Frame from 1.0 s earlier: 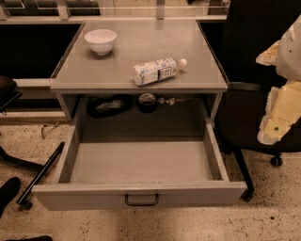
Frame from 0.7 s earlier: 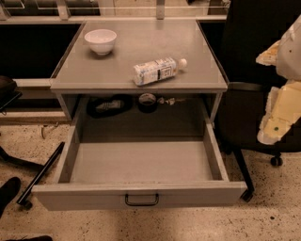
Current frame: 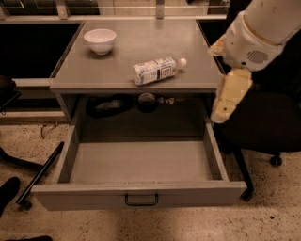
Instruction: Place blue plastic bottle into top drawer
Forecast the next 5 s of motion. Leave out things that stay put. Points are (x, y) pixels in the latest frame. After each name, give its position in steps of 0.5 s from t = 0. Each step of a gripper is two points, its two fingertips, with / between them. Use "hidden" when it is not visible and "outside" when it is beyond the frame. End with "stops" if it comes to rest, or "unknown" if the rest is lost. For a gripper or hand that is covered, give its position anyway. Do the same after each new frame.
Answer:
plastic bottle with blue and white label: (158, 71) (158, 71) (158, 71) (158, 71) (158, 71) (158, 71) (158, 71) (157, 68) (167, 60) (168, 42) (157, 70)
robot gripper: (217, 120)/(209, 51) (185, 112)/(184, 47) (182, 109)/(182, 45) (177, 97)/(177, 49) (172, 85)/(172, 52) (167, 79)/(168, 56) (163, 83)/(164, 61) (163, 78)/(165, 58) (174, 70)/(175, 51) (175, 58)/(181, 31) (166, 88)/(170, 58)

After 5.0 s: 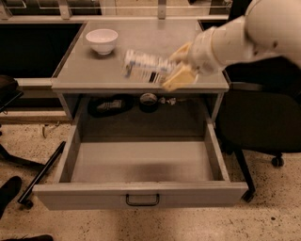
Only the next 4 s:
plastic bottle with blue and white label: (157, 70) (151, 86) (146, 106) (141, 131) (139, 147) (142, 146) (144, 144) (145, 143) (146, 141)
robot gripper: (166, 88)/(170, 58) (159, 101)/(164, 74) (153, 120)/(157, 95) (148, 143)/(151, 121) (146, 158)/(148, 137) (147, 157)/(151, 138) (148, 155)/(153, 138) (149, 154)/(154, 136) (150, 153)/(155, 135)

